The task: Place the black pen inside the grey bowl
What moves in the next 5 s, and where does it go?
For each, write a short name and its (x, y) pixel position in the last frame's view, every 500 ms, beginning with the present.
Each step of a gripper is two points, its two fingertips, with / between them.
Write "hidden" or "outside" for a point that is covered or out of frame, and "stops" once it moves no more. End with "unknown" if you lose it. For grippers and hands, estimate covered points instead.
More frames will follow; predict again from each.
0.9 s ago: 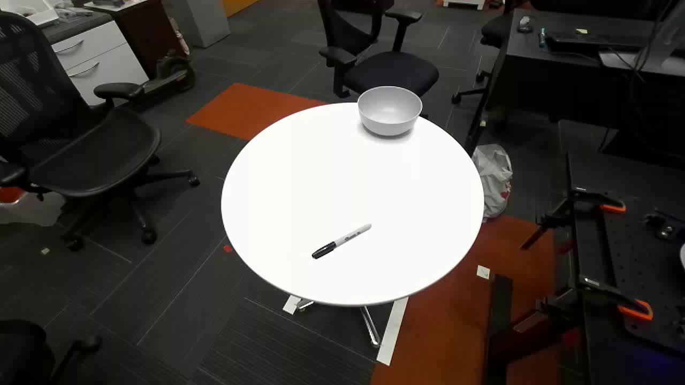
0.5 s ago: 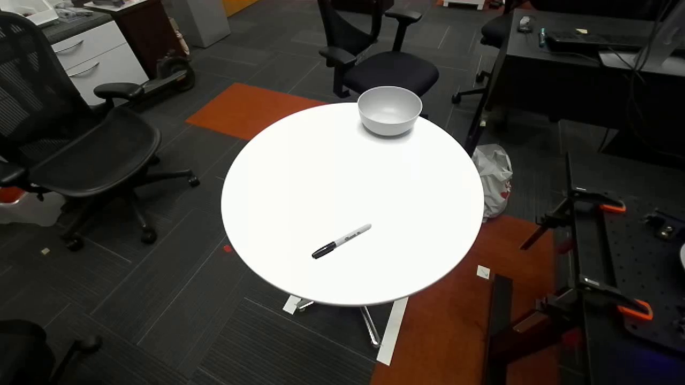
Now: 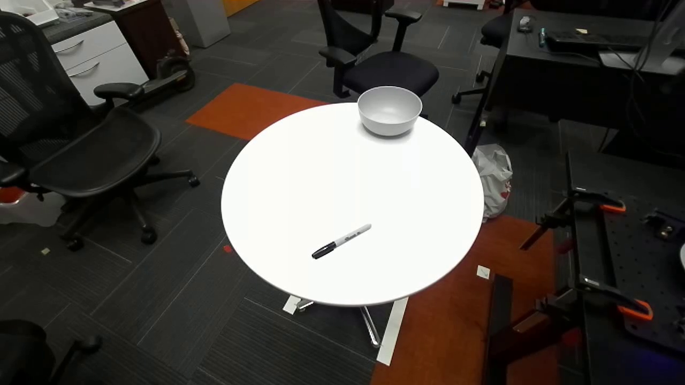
black-capped marker pen: (341, 241) (341, 241) (341, 241) (341, 241) (341, 241) (341, 241) (341, 241) (341, 239) (331, 212) (345, 132) (382, 48)
gripper: (620, 6)/outside (410, 101)/(445, 153) (360, 171)/(394, 214) (339, 196)/(367, 233) (333, 209)/(358, 242) (332, 217)/(357, 247) (333, 224)/(355, 251) (337, 234)/(345, 244) (334, 229)/(337, 233) (326, 128)/(327, 133) (380, 45)/(378, 49)

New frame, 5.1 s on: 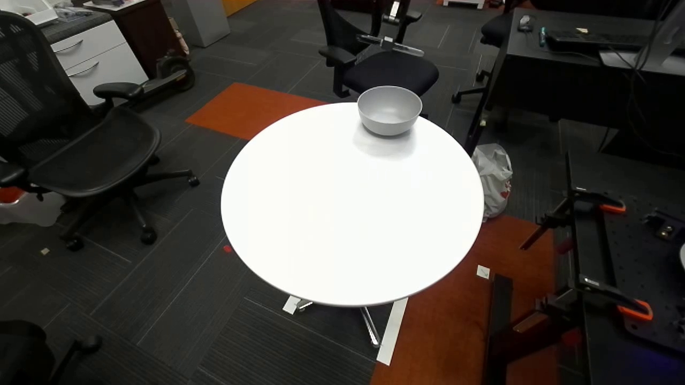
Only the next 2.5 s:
black-capped marker pen: (390, 45) (410, 63) (399, 67) (385, 117) stops
gripper: (387, 43)/(386, 48) (408, 62)/(406, 65) (396, 65)/(394, 69) (397, 63)/(387, 77) (398, 55)/(381, 77) unknown

